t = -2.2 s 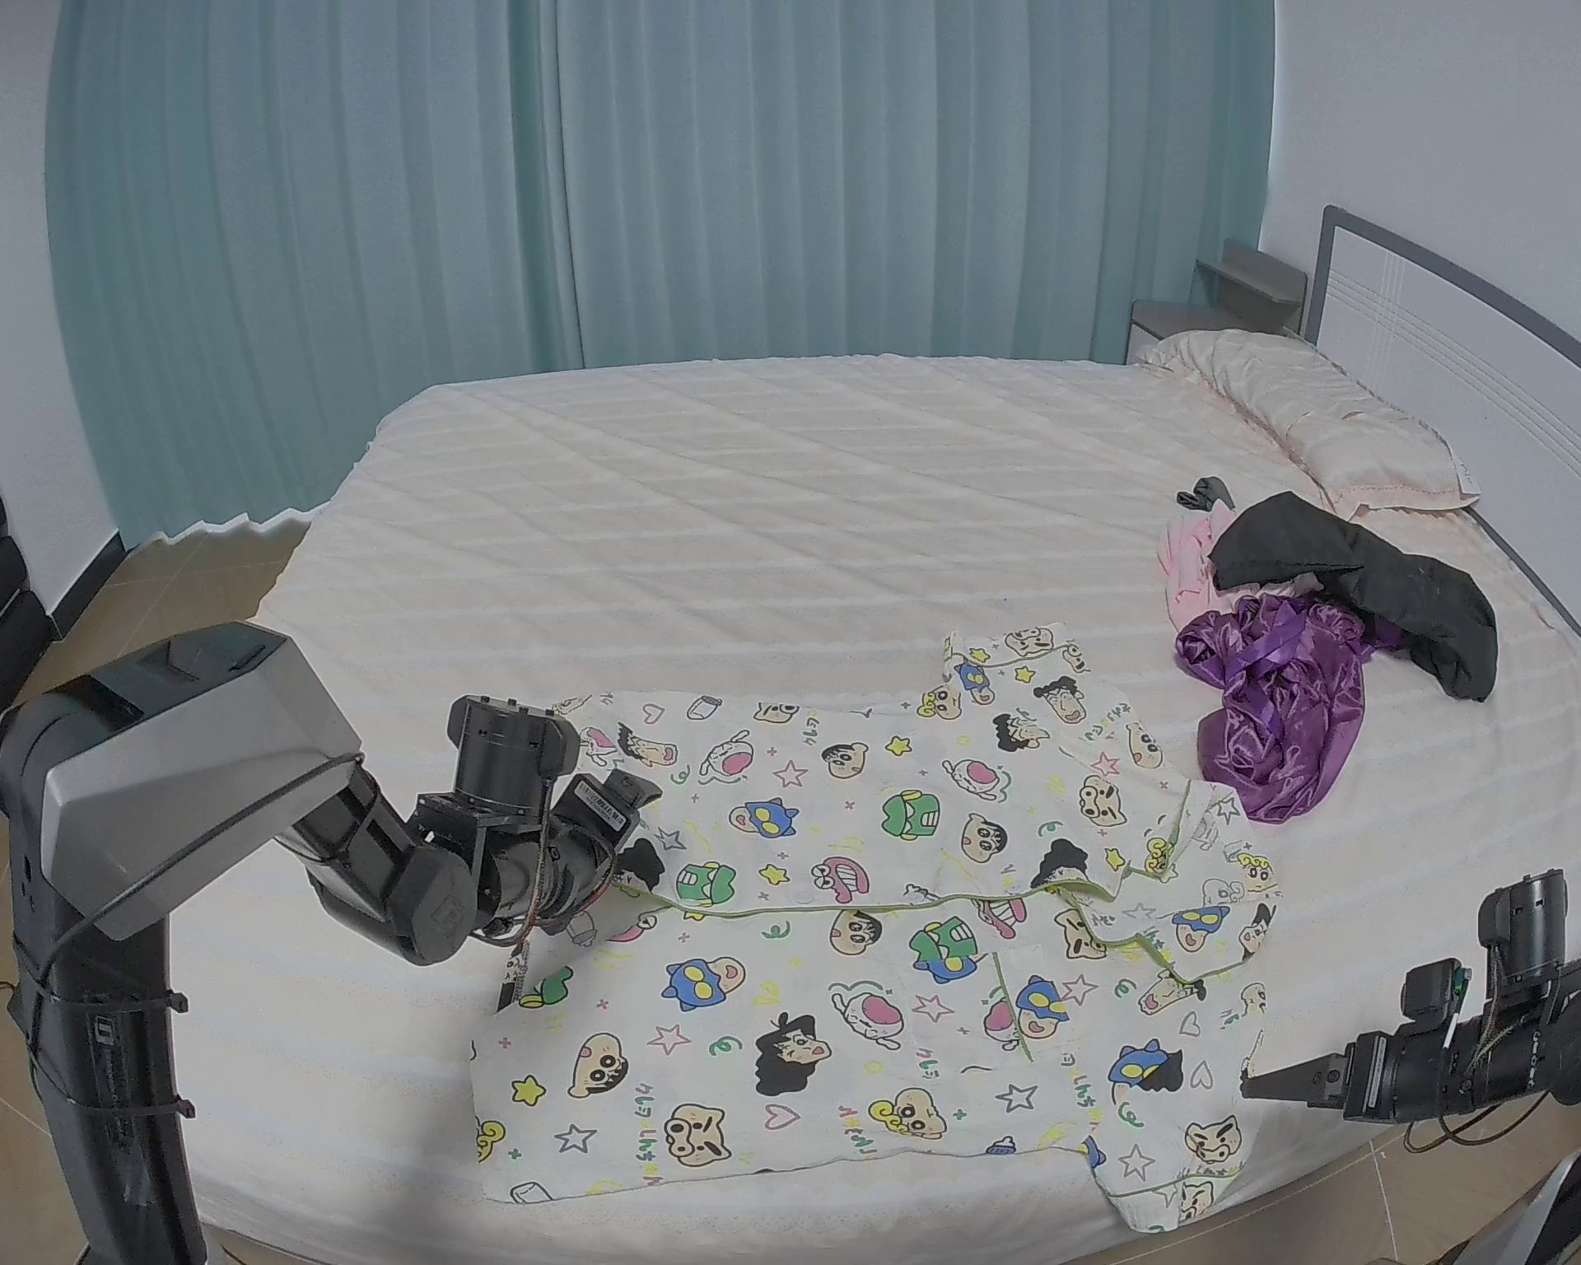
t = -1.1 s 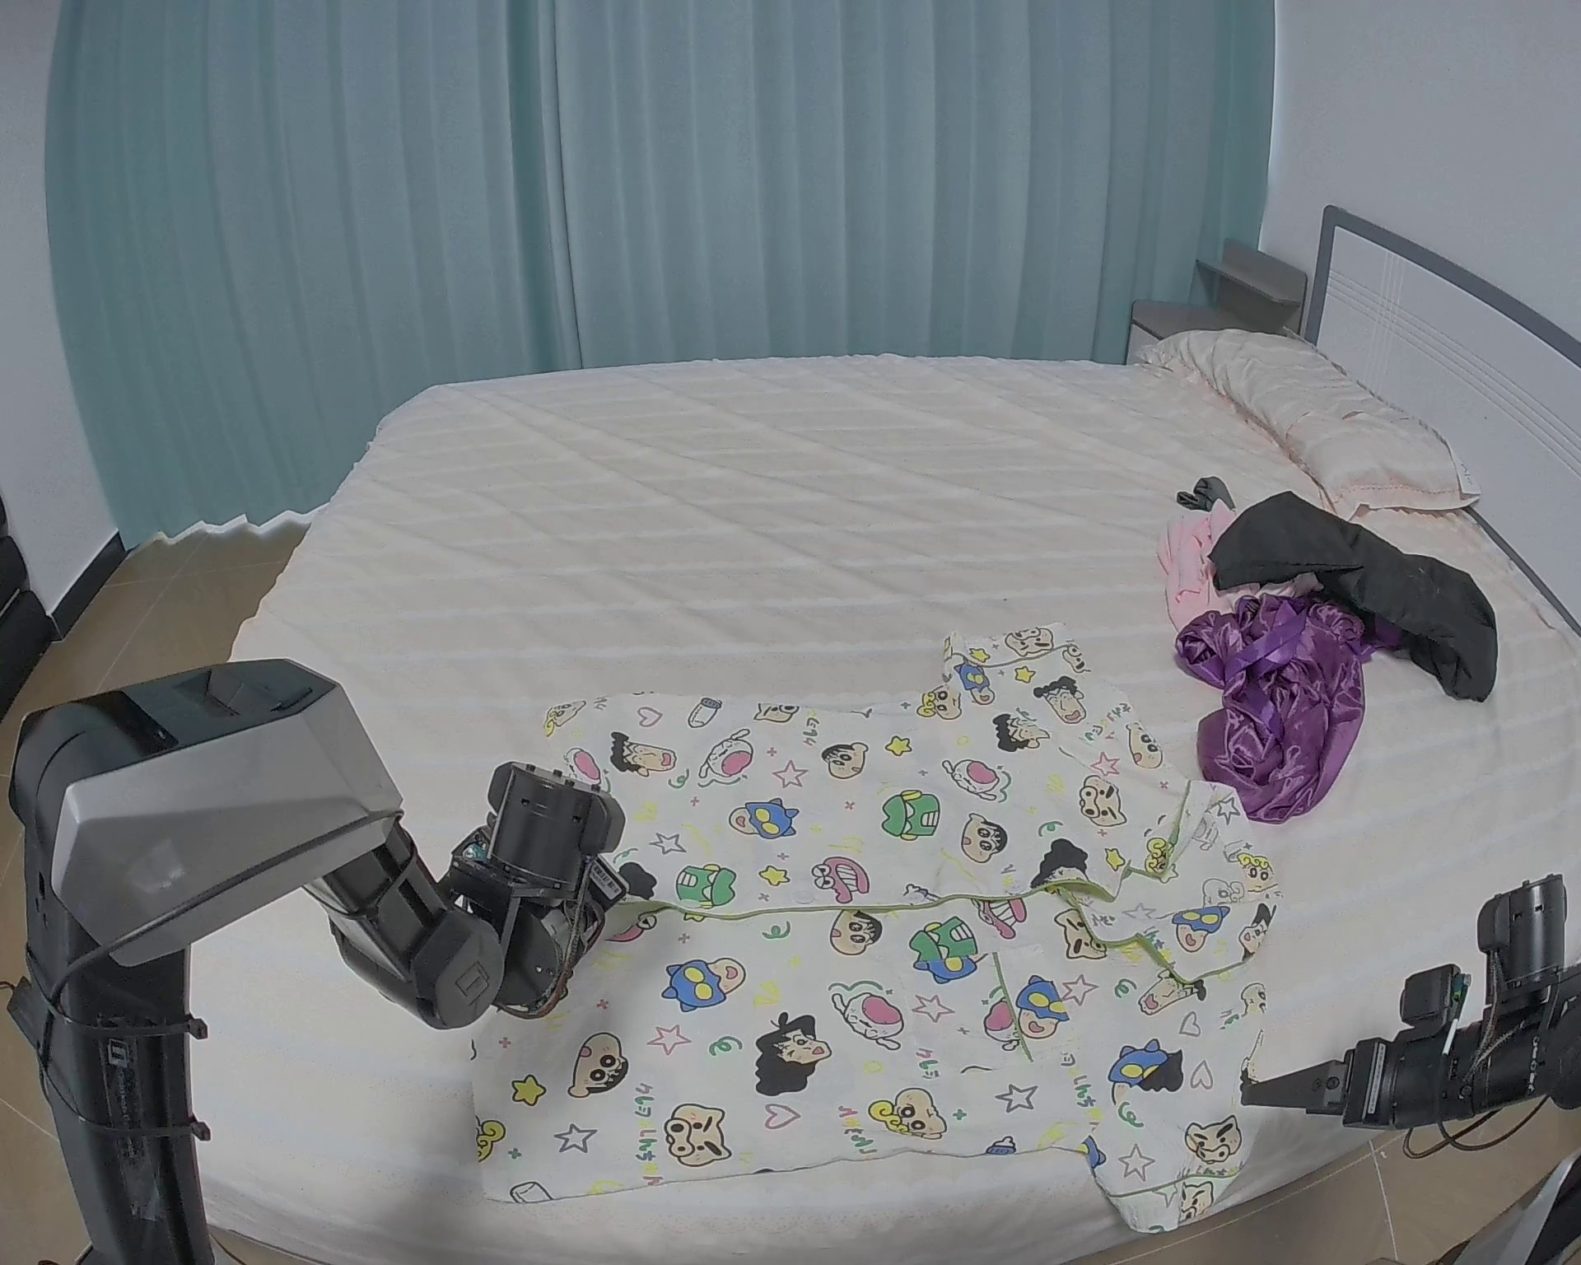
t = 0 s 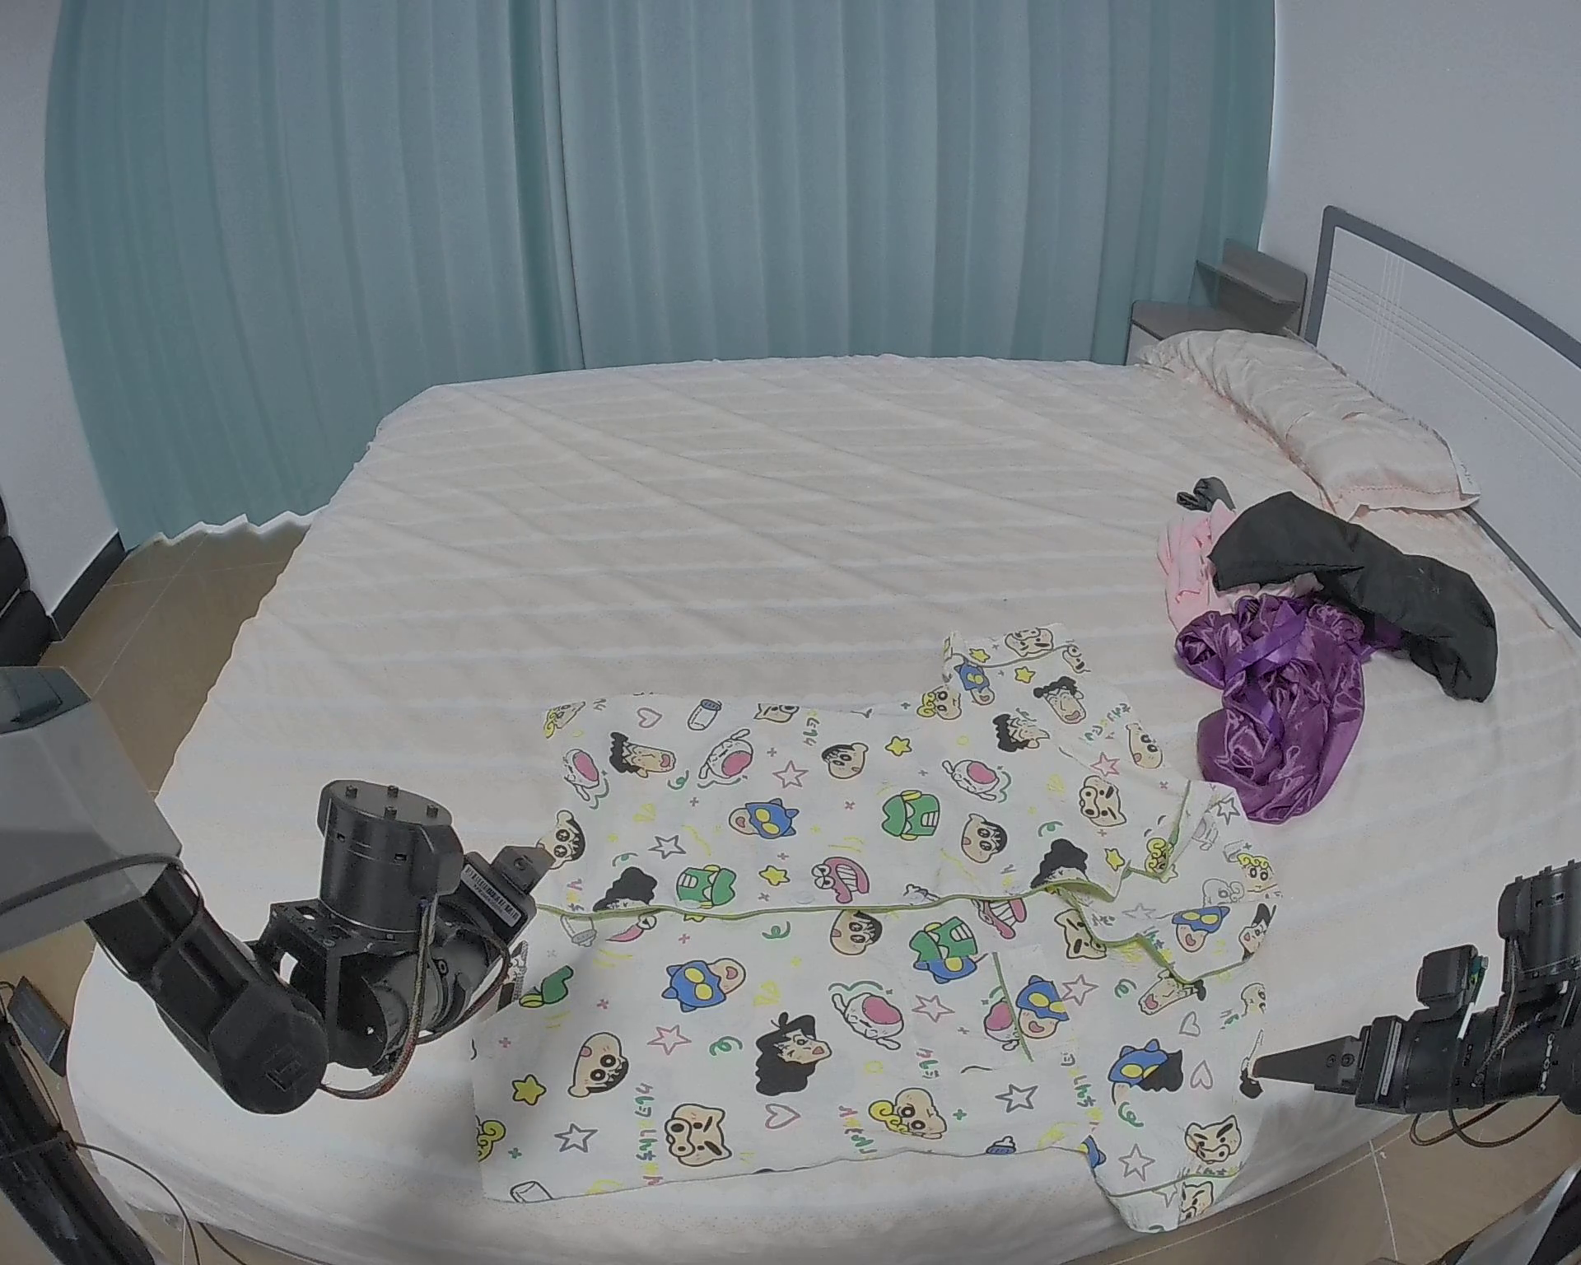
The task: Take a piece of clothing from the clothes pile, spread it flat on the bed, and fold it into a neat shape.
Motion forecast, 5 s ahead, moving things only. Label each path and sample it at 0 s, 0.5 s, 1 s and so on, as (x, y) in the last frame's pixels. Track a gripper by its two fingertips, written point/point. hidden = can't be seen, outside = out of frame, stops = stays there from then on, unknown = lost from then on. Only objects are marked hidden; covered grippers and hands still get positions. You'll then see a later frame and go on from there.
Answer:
white cartoon-print pajama shirt: (889, 941) (857, 944) (761, 941) (756, 991) (758, 1006) stops
robot's left gripper: (472, 957)/(546, 863) (482, 961)/(556, 866) (488, 967)/(562, 871) (489, 969)/(562, 871) (488, 975)/(560, 877) (480, 987)/(551, 890) stops
robot's right gripper: (1258, 1066)/(1318, 1081) (1257, 1065)/(1315, 1081) (1258, 1061)/(1315, 1078) (1264, 938)/(1311, 986) (1174, 749)/(1240, 813) (1027, 672)/(1107, 729) (982, 725)/(1065, 767) (1021, 771)/(1034, 777) (1055, 764)/(1059, 766) (1041, 711)/(1121, 758) (1044, 795)/(1135, 844)

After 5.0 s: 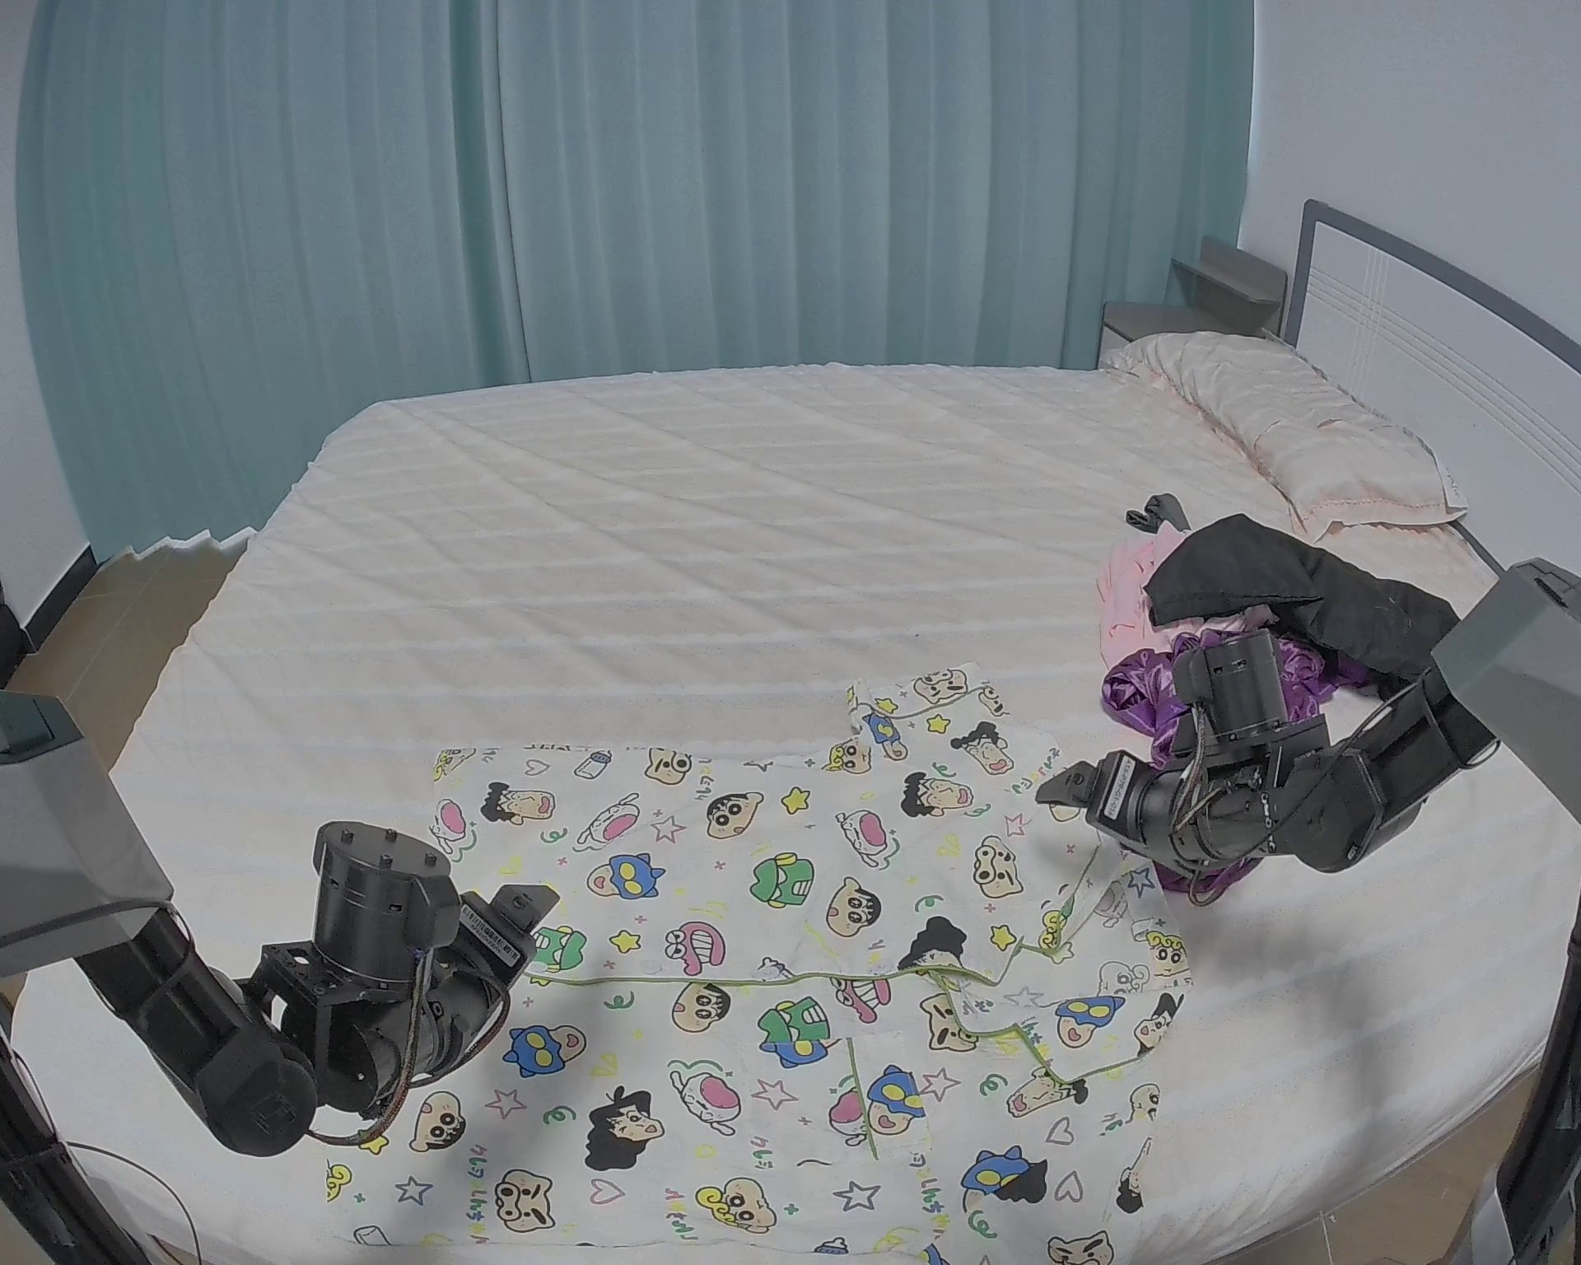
robot's right gripper: (1044, 795)/(1135, 844) (1005, 855)/(1103, 896) (969, 871)/(1069, 907) (970, 853)/(1070, 890) (993, 884)/(1097, 917) (1054, 915)/(1059, 916) (1056, 888)/(1061, 890) (1039, 832)/(1044, 834) (1028, 821)/(1033, 823) (981, 778)/(1069, 829) (996, 780)/(1077, 838)

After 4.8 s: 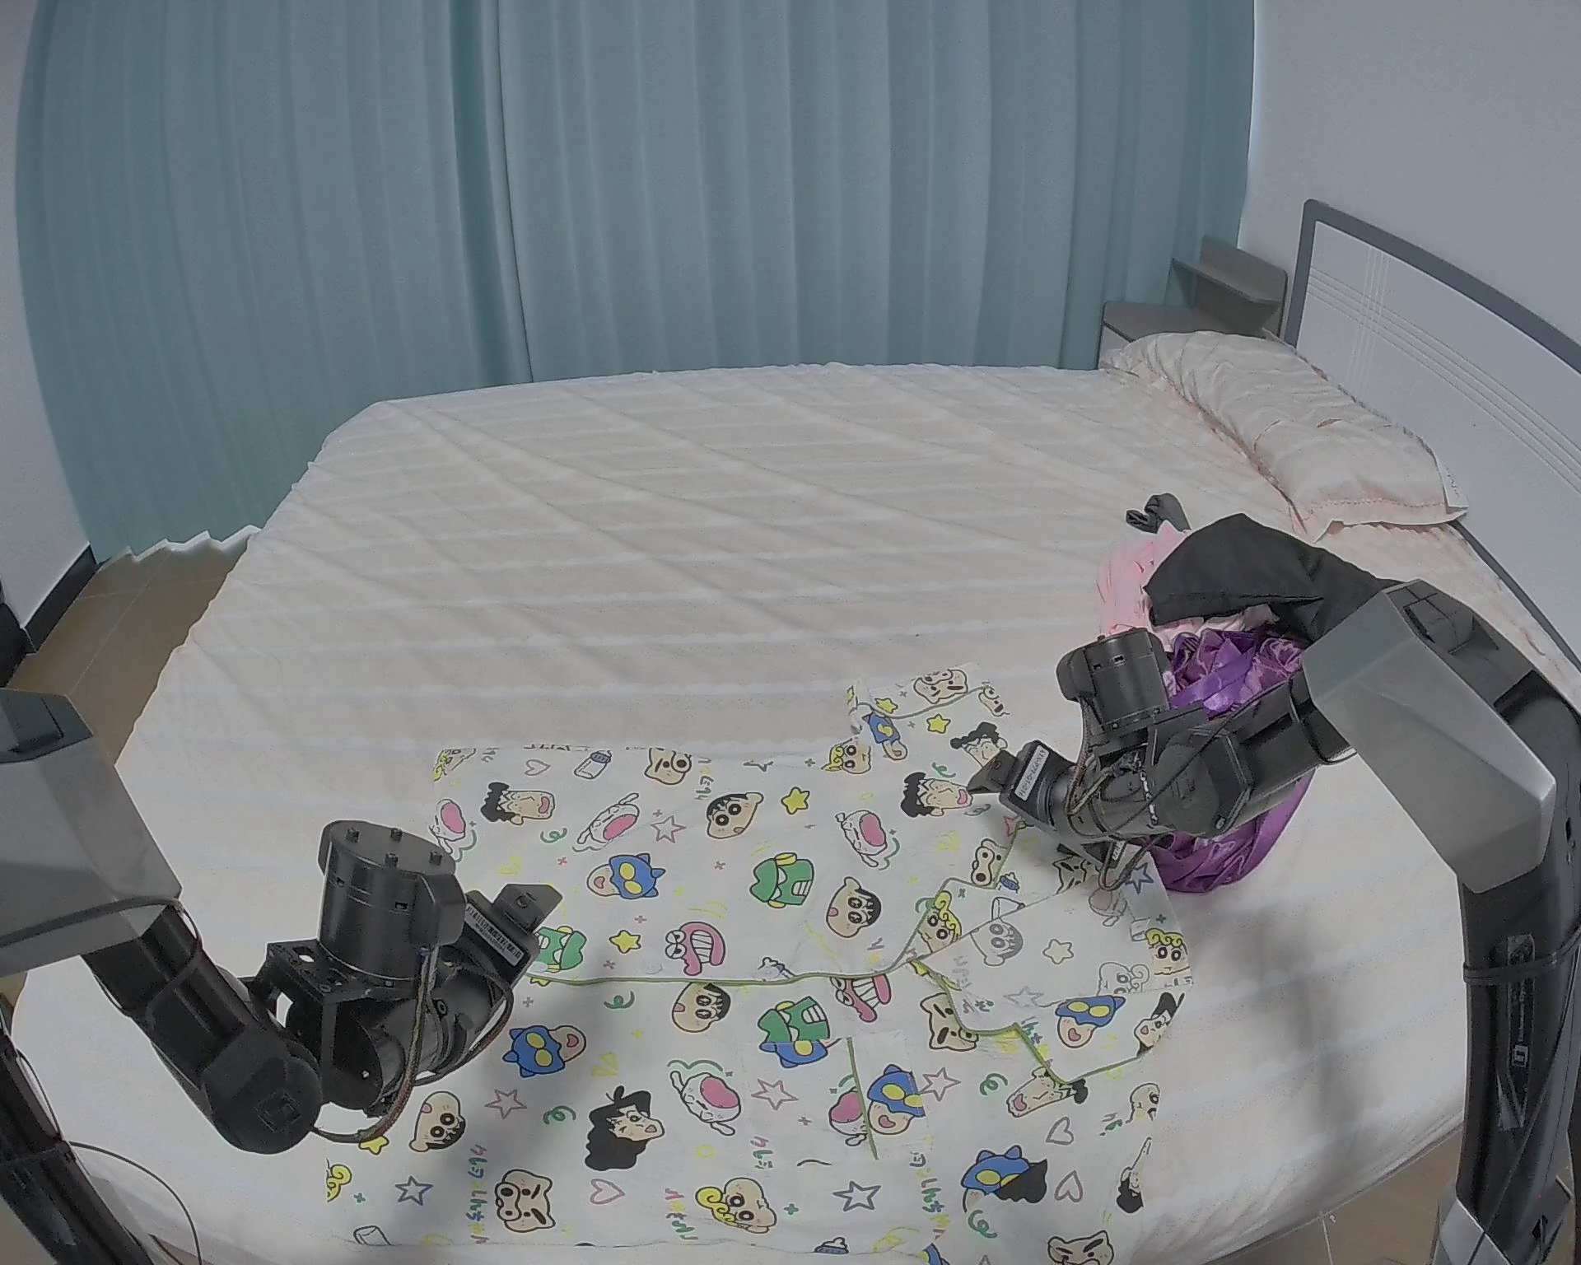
white cartoon-print pajama shirt: (761, 1006) (761, 1006) (761, 1006) (761, 1006) (761, 1006) (776, 1007) (803, 1010) stops
robot's left gripper: (481, 996)/(552, 899) (479, 994)/(549, 897) (470, 994)/(540, 897) (468, 991)/(536, 894) (468, 990)/(536, 893) (468, 993)/(537, 895) (470, 996)/(540, 899) (470, 995)/(540, 899) (434, 875)/(515, 794) (426, 779)/(496, 706) (457, 811)/(514, 739)
robot's right gripper: (980, 787)/(1064, 843) (1016, 770)/(1097, 833) (1058, 800)/(1144, 862) (1122, 843)/(1203, 904) (1145, 851)/(1221, 916) (1145, 850)/(1219, 916) (1147, 849)/(1221, 915) (1145, 850)/(1218, 916) (1150, 841)/(1222, 910) (1145, 850)/(1217, 917) (1138, 862)/(1210, 928)

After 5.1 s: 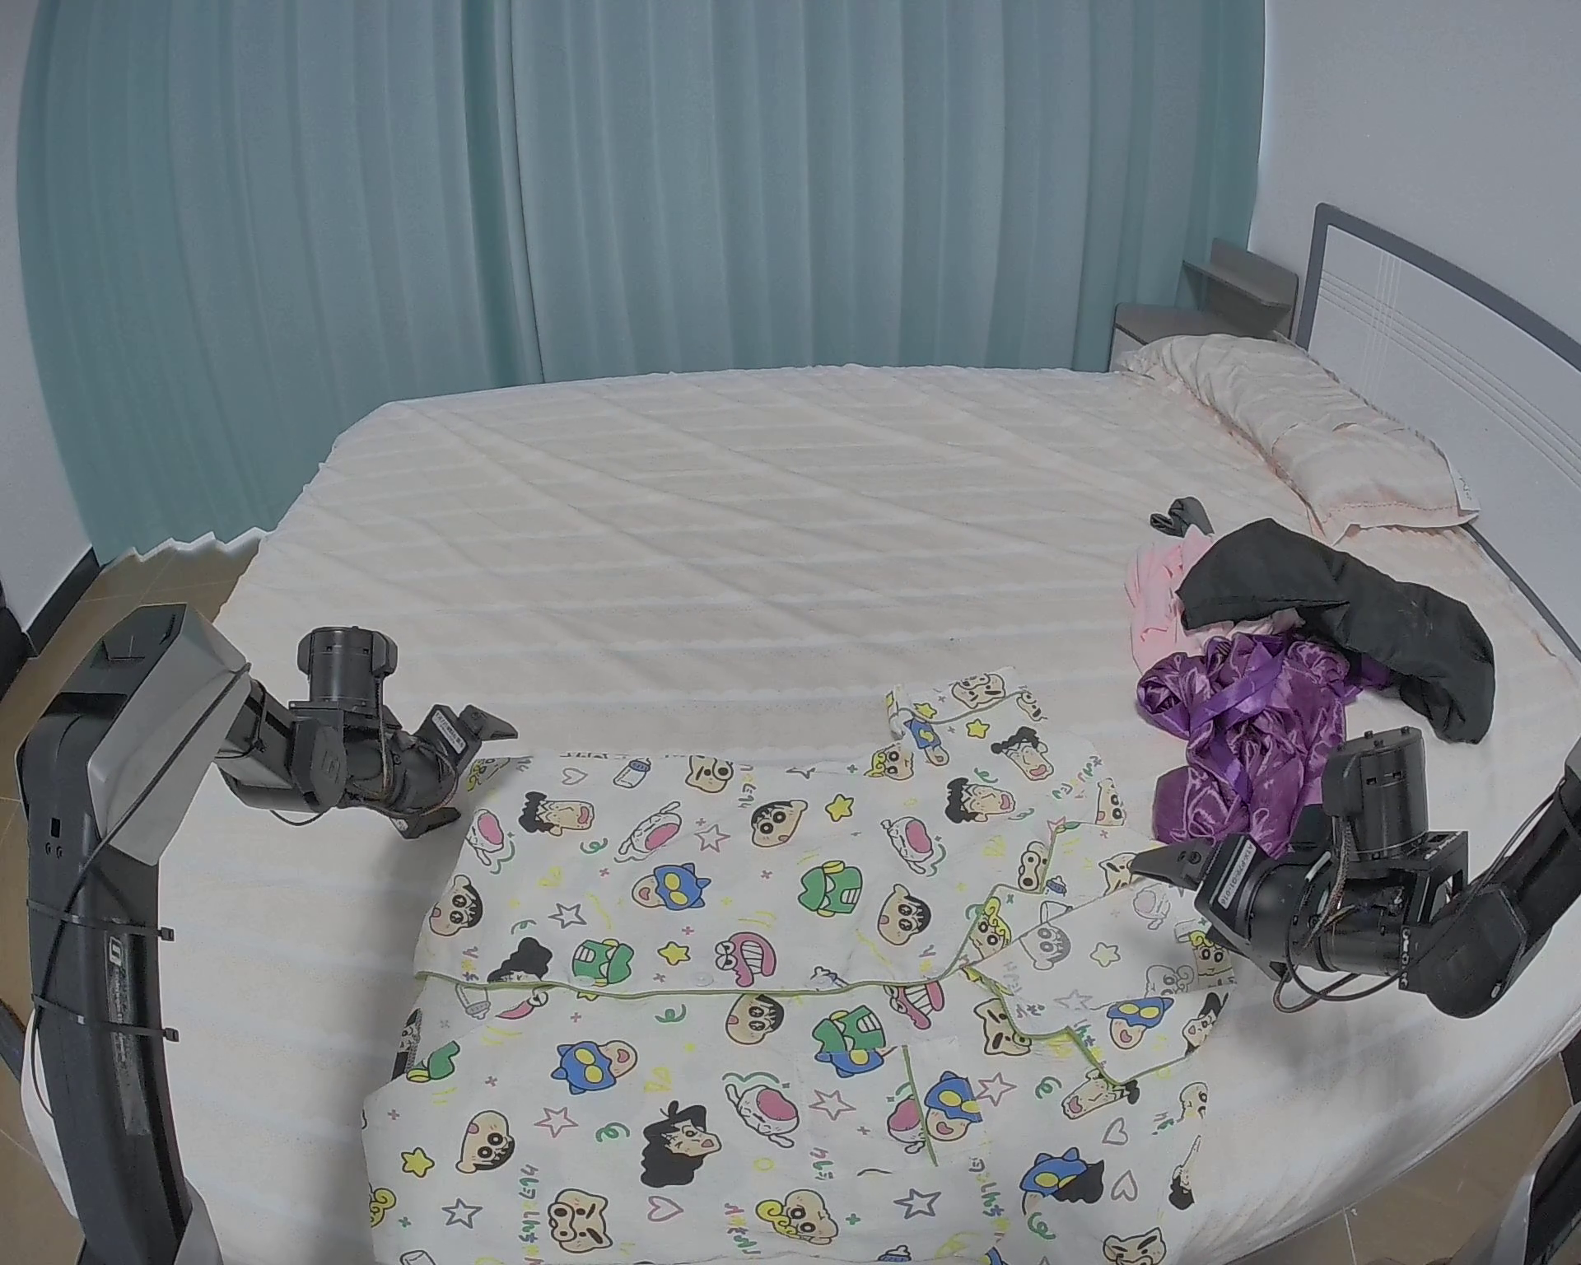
robot's left gripper: (461, 814)/(516, 739) (477, 785)/(508, 733) (461, 735)/(463, 731) (467, 725)/(469, 721) (440, 784)/(489, 707) (475, 771)/(487, 752) (473, 737)/(475, 734) (446, 765)/(489, 712) (400, 829)/(445, 745) (360, 966)/(412, 889) (346, 1057)/(414, 1021)

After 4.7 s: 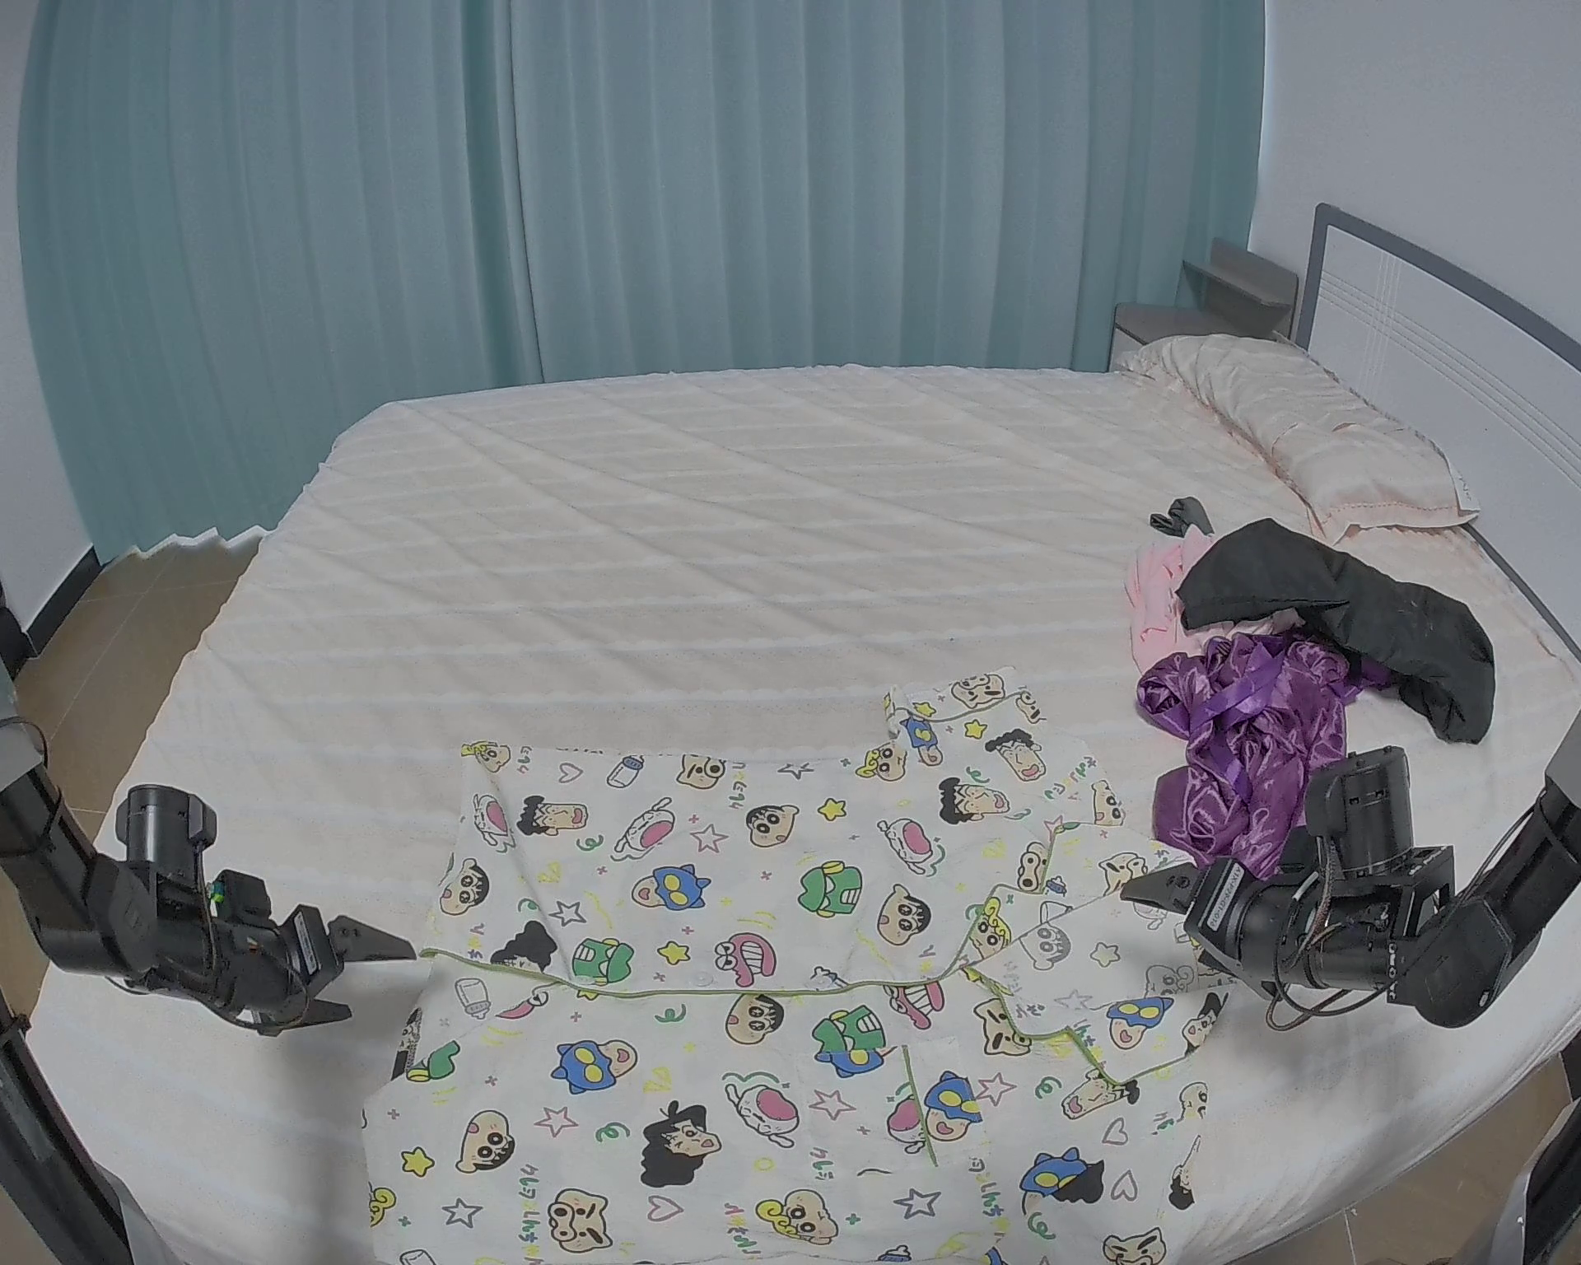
robot's left gripper: (351, 1009)/(411, 952) (349, 1073)/(418, 1041) (368, 1105)/(441, 1081) (387, 1102)/(409, 1096) (394, 1095)/(398, 1095) (457, 1107)/(462, 1108) (551, 1142)/(557, 1142) (593, 1189)/(598, 1190) (553, 1206)/(690, 1230) (549, 1203)/(683, 1191) (516, 1179)/(615, 1108)

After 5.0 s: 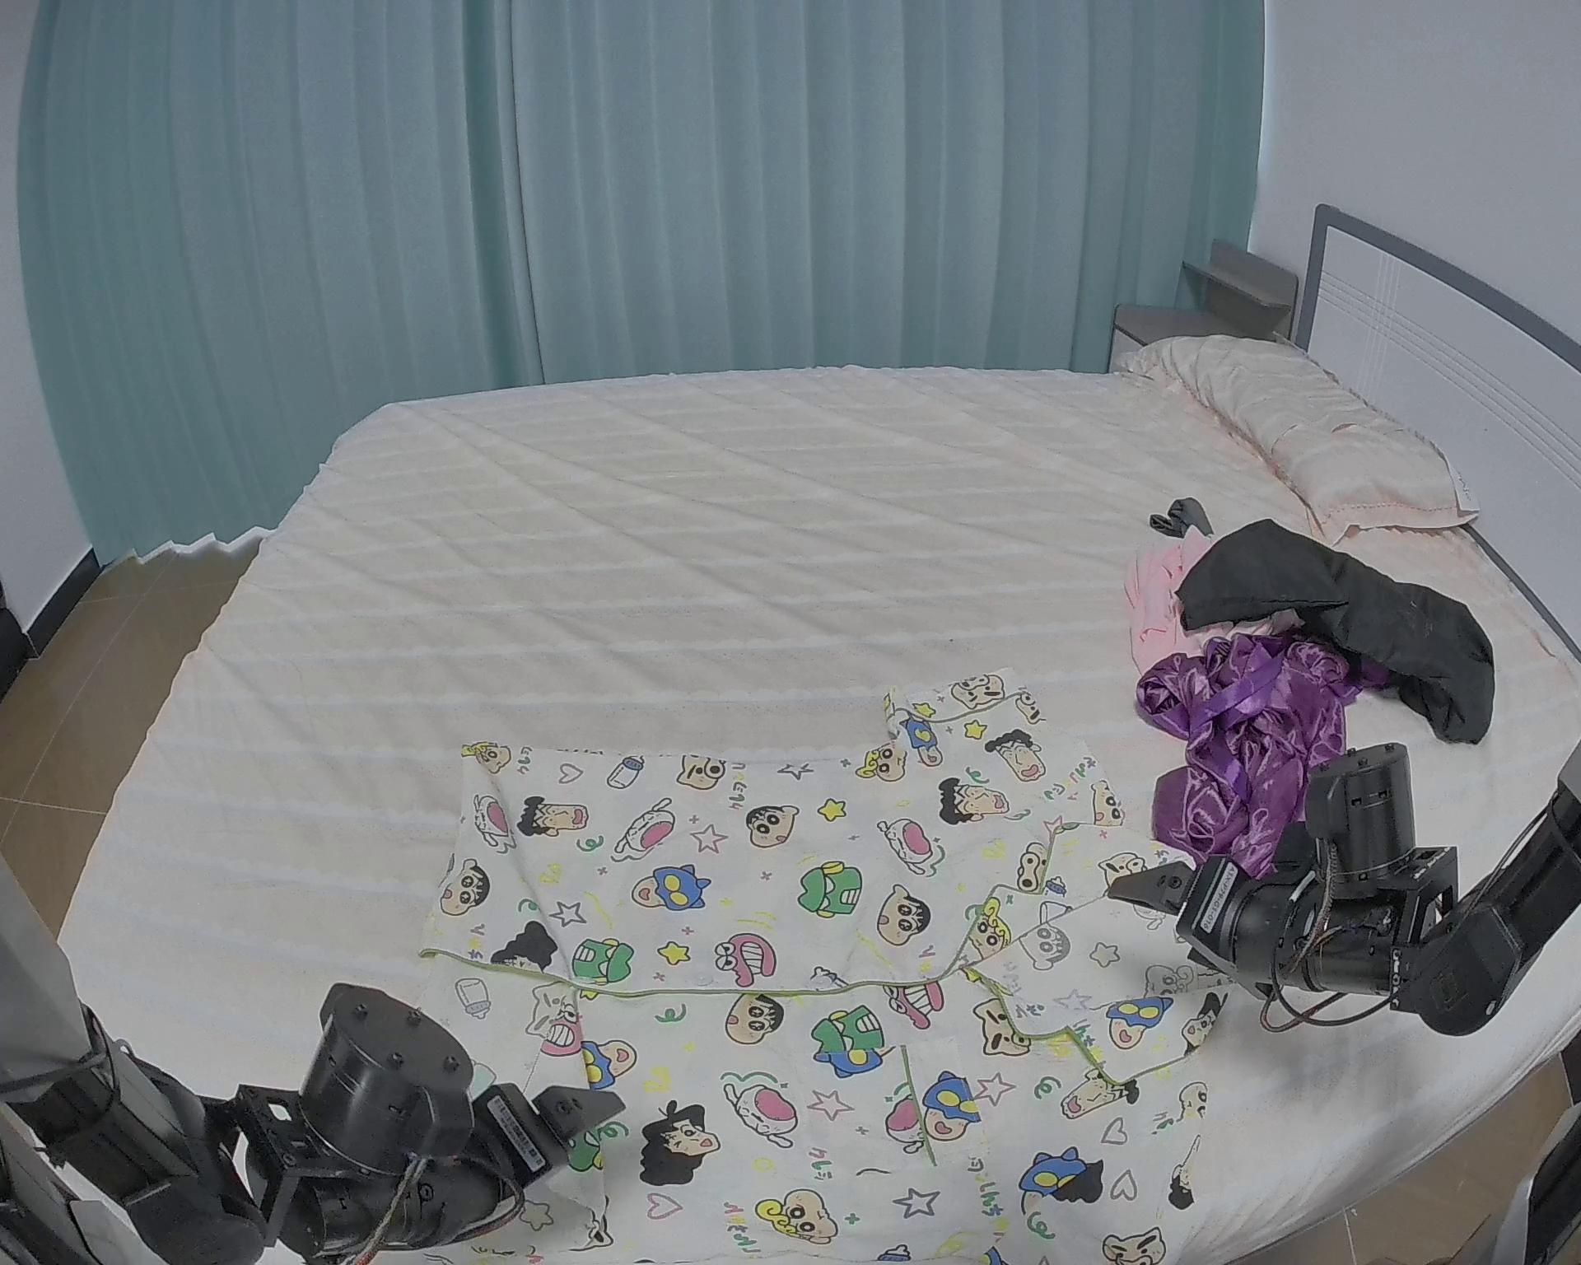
robot's left gripper: (516, 1179)/(615, 1108) (518, 1177)/(605, 1094) (529, 1174)/(606, 1081) (508, 1157)/(570, 1069) (524, 1116)/(527, 1111) (464, 1041)/(468, 1037) (389, 992)/(393, 989) (393, 992)/(397, 989) (345, 985)/(404, 911) (392, 948)/(441, 861) (420, 960)/(476, 878)

